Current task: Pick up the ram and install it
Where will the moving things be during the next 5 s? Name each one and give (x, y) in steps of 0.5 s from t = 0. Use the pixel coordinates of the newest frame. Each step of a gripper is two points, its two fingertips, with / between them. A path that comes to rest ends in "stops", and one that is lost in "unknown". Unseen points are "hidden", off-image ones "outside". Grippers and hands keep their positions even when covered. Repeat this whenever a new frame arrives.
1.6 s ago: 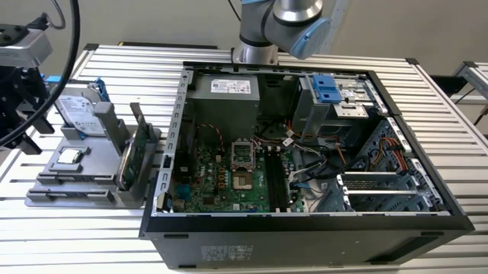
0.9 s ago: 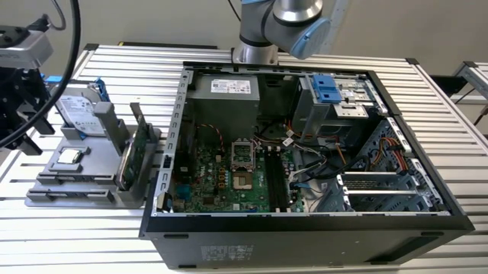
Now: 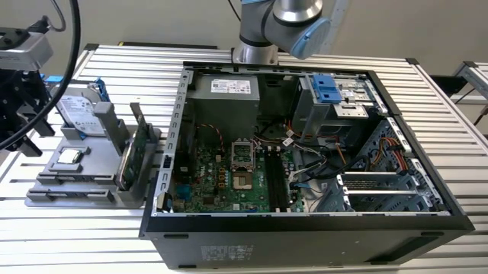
gripper: (22, 165)/(49, 121) (22, 165)/(49, 122) (22, 166)/(49, 123) (22, 167)/(50, 123) (23, 168)/(50, 124) (24, 169)/(51, 125) (24, 169)/(51, 126) (25, 170)/(51, 127) stops

